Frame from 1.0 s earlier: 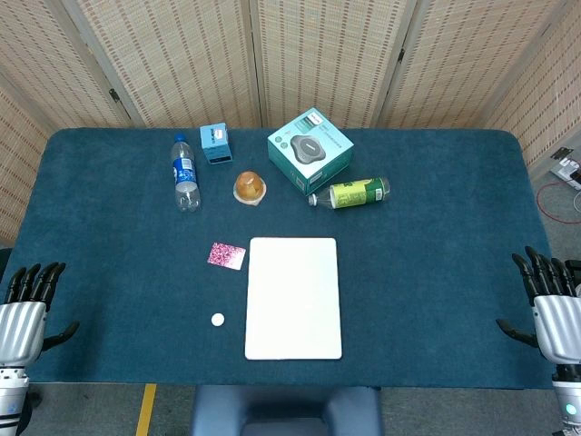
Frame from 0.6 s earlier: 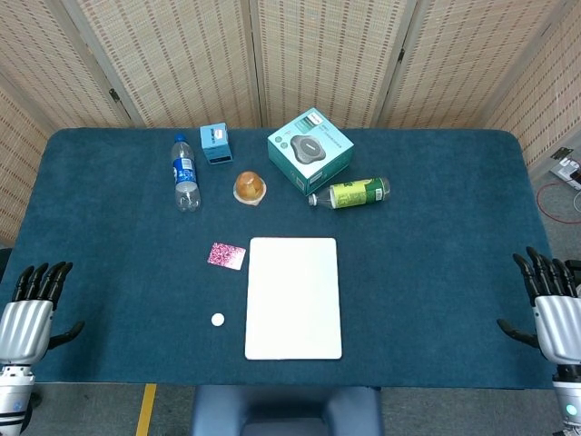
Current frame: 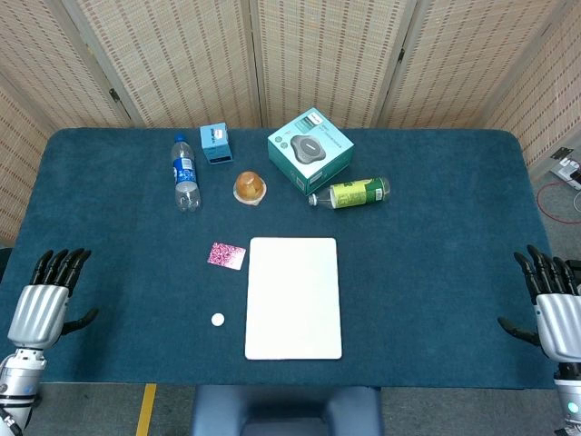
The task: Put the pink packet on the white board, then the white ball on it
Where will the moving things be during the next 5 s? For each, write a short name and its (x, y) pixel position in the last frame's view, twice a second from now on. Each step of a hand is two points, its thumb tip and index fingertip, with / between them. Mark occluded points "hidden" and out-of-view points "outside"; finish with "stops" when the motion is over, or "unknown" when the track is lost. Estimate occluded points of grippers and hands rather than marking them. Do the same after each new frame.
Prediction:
pink patterned packet: (226, 256) (226, 256) (226, 256) (226, 256) (226, 256) (226, 256) (226, 256) (228, 258) (251, 263) (272, 288) (278, 302)
left robot hand: (97, 310)/(90, 252) (147, 282)/(155, 232) (191, 272)/(206, 235) (208, 267)/(222, 235) (221, 269)/(236, 241) (225, 271)/(240, 245) (227, 272)/(240, 246) (228, 272)/(240, 245) (248, 278)/(264, 252) (265, 300)/(287, 275) (270, 313)/(297, 283)
right robot hand: (498, 318)/(516, 253) (494, 314)/(506, 248) (497, 314)/(511, 248) (500, 315)/(515, 248) (505, 315)/(520, 249) (509, 316)/(527, 250) stops

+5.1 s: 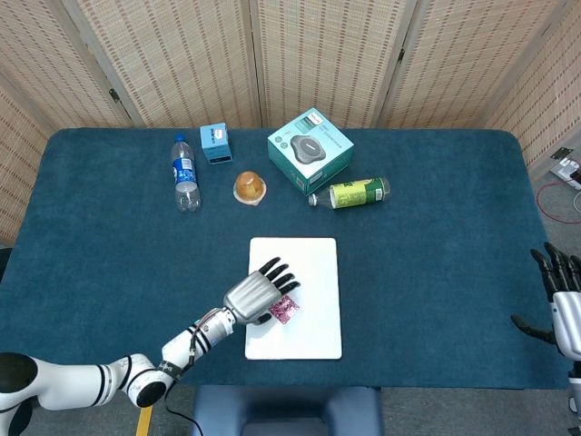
small white ball: hidden hidden (218, 320) (218, 320) (217, 322) (221, 322) (234, 314) (268, 307) (281, 305) stops
left robot hand: (271, 316)/(299, 284) (233, 318)/(255, 295) (214, 326)/(230, 307) (214, 326)/(227, 307) (212, 327)/(224, 305) (216, 327)/(229, 307) (229, 320)/(242, 300) (261, 312)/(275, 292) (275, 309)/(290, 288) (254, 293)/(270, 261) (185, 270)/(190, 229)

